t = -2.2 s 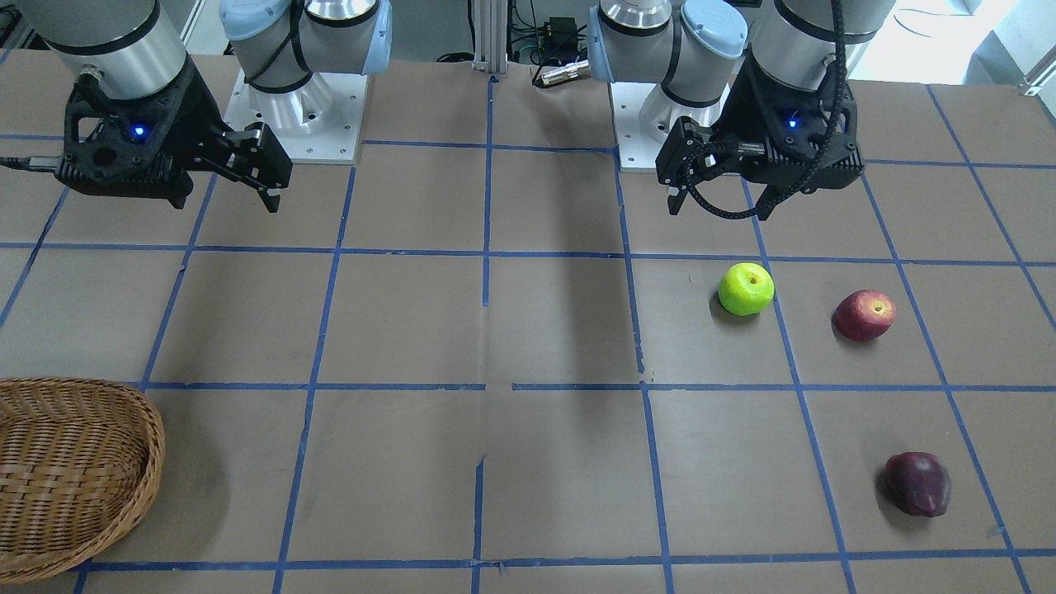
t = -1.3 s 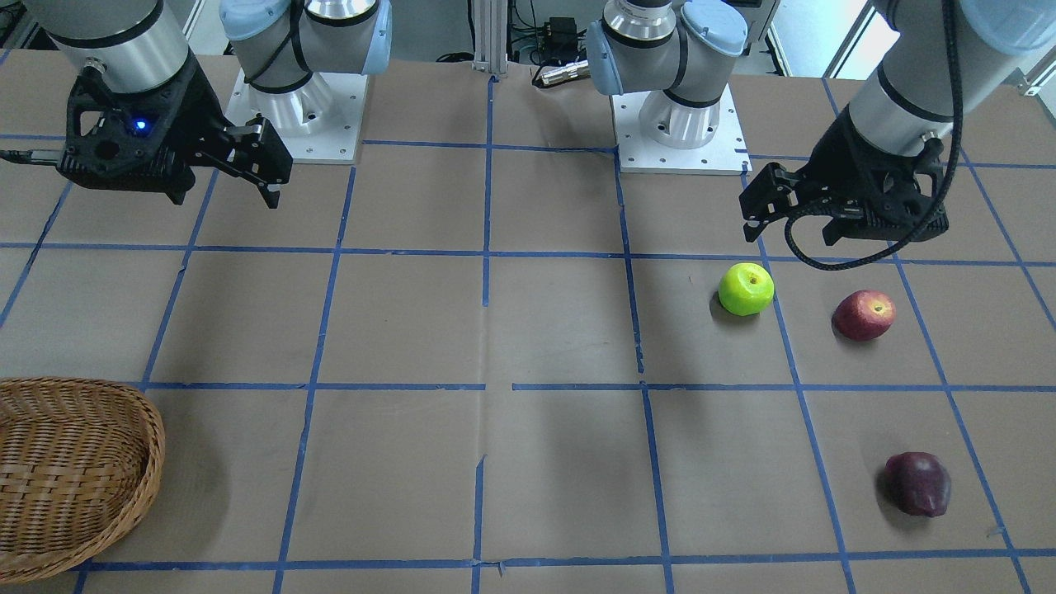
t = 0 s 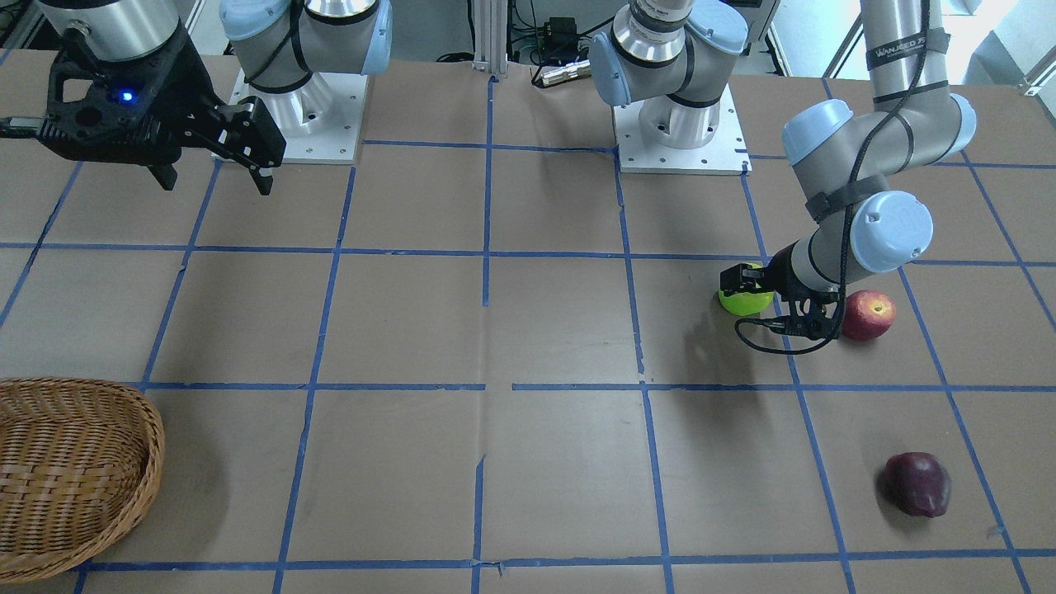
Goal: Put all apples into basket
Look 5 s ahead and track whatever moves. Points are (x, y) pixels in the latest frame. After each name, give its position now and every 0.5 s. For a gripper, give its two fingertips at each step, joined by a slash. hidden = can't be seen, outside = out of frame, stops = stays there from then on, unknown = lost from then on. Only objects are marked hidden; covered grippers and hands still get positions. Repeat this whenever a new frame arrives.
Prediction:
green apple: (746, 289) (746, 289) (746, 289) (694, 314) (627, 345) (582, 354) (538, 363) (493, 371) stops
robot's left gripper: (778, 295)/(726, 290) (762, 295)/(713, 290) (761, 295)/(716, 290) (752, 320)/(701, 320) (651, 350)/(595, 355) (536, 372)/(482, 375) (516, 366)/(464, 370) (560, 367)/(501, 376) (725, 348)/(662, 354) (870, 332)/(804, 328) (925, 317)/(865, 309)
robot's right gripper: (268, 193)/(180, 189) (266, 179)/(177, 174) (261, 151)/(169, 147) (275, 160)/(189, 156) (279, 160)/(194, 155) (269, 177)/(187, 171) (267, 217)/(189, 210) (269, 271)/(194, 261) (341, 317)/(270, 303) (449, 340)/(386, 325) (495, 348)/(436, 336)

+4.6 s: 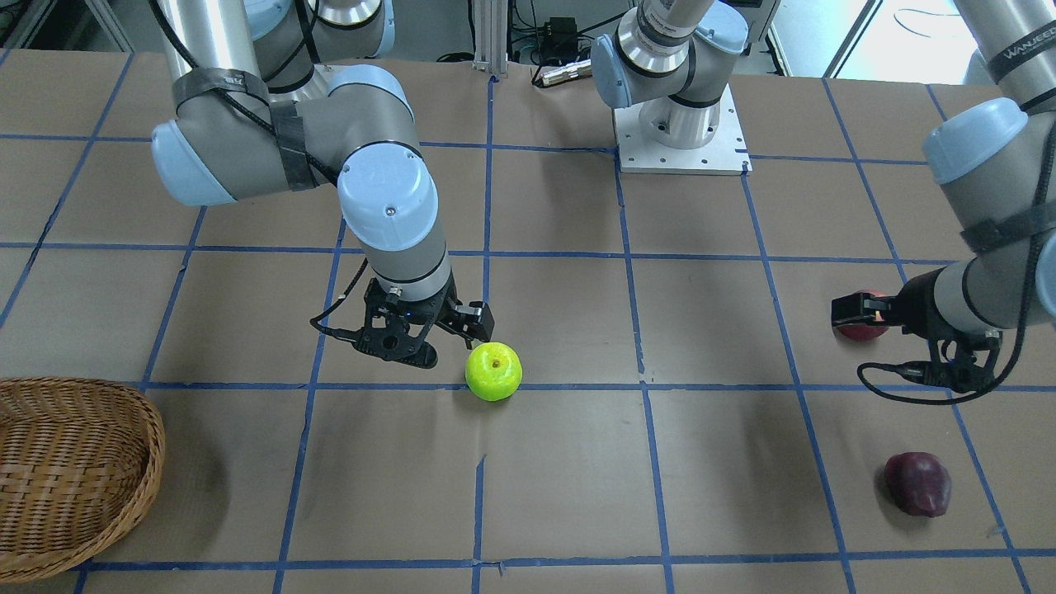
green apple: (492, 371) (492, 371) (492, 371) (470, 373) (424, 378) (378, 382) (248, 389) (51, 399) hidden hidden hidden
red apple: (865, 315) (861, 314) (858, 313) (843, 315) (815, 321) (786, 328) (714, 343) (587, 368) (507, 372) (495, 373) (495, 373)
robot's left gripper: (893, 327)/(829, 321) (916, 317)/(858, 309) (883, 314)/(829, 306) (889, 314)/(835, 305) (882, 315)/(834, 307) (852, 328)/(807, 321) (742, 334)/(693, 338) (599, 360)/(549, 370) (528, 364)/(480, 371) (529, 362)/(468, 370) (633, 372)/(566, 377)
robot's right gripper: (466, 341)/(404, 326) (504, 352)/(444, 341) (515, 368)/(457, 358) (525, 374)/(468, 365) (522, 377)/(467, 369) (488, 379)/(432, 368) (284, 404)/(220, 383) (48, 420)/outside outside outside outside

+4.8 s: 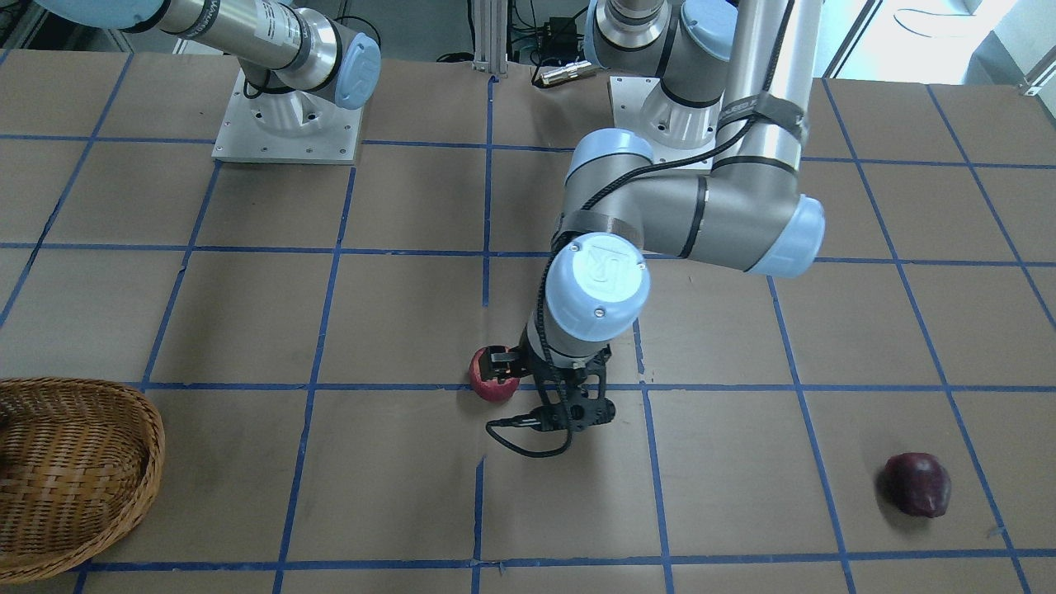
red apple: (495, 373) (495, 373) (495, 373) (495, 373) (495, 373) (495, 373) (495, 373) (435, 392) (361, 414) (279, 434) (176, 447)
dark purple apple: (916, 483) (916, 483) (916, 483) (916, 483) (912, 482) (901, 478) (890, 474) (795, 455) (681, 432) (588, 411) (543, 396)
robot's left gripper: (566, 368)/(502, 376) (736, 396)/(667, 400) (915, 443)/(842, 434) (965, 473)/(895, 460) (959, 481)/(892, 469) (951, 483)/(889, 471) (932, 475)/(874, 462) (841, 451)/(782, 443) (721, 420)/(665, 421) (578, 393)/(524, 397) (506, 362)/(456, 363)
robot's right gripper: outside outside (109, 431)/(34, 425) (365, 398)/(295, 383) (491, 370)/(429, 354) (514, 361)/(455, 346) (523, 364)/(465, 351) (526, 372)/(472, 361) (487, 392)/(436, 382) (255, 444)/(199, 426) (84, 442)/(24, 430)

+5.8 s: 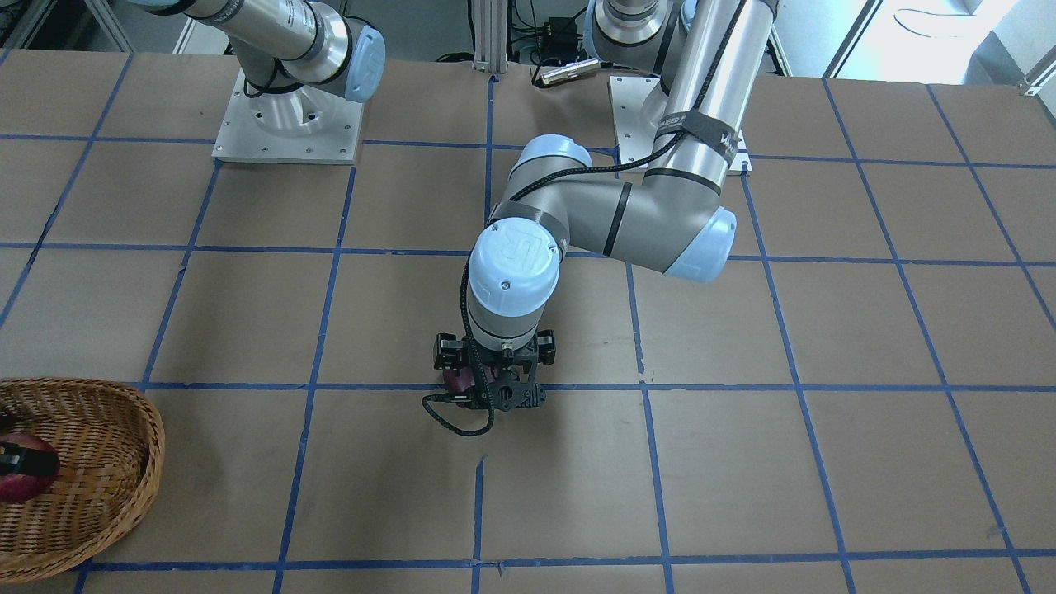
dark purple apple: (475, 373) (475, 373) (475, 373) (475, 373) (475, 373) (475, 373) (475, 373) (418, 389) (312, 419) (233, 438) (172, 447)
robot's left gripper: (524, 366)/(461, 368) (600, 296)/(526, 302) (693, 219)/(623, 219) (719, 235)/(644, 230) (733, 245)/(655, 241) stops
robot's right gripper: (52, 466)/outside (61, 456)/outside (143, 419)/(69, 411) (371, 382)/(298, 380) (477, 370)/(411, 374) (494, 373)/(434, 378) (498, 370)/(440, 374) (494, 372)/(445, 376) (414, 412)/(357, 409) (189, 452)/(125, 436) (85, 472)/(25, 456)

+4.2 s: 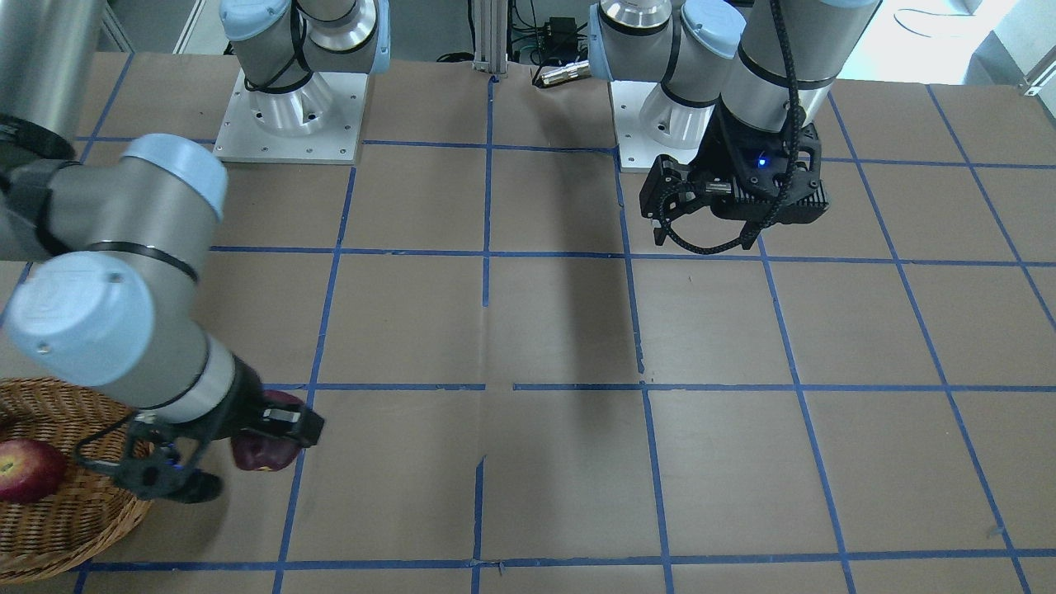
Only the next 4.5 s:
dark purple apple: (267, 432) (207, 442) (147, 452) (86, 461) (85, 464) (89, 465) stops
robot's right gripper: (317, 435)/(257, 424) (119, 457)/(56, 441) (92, 472)/(35, 455) (116, 469)/(62, 453) (117, 466)/(54, 447) (120, 393)/(46, 376) (243, 263)/(161, 249) (284, 201)/(203, 191) (296, 191)/(216, 183) (300, 191)/(222, 183)

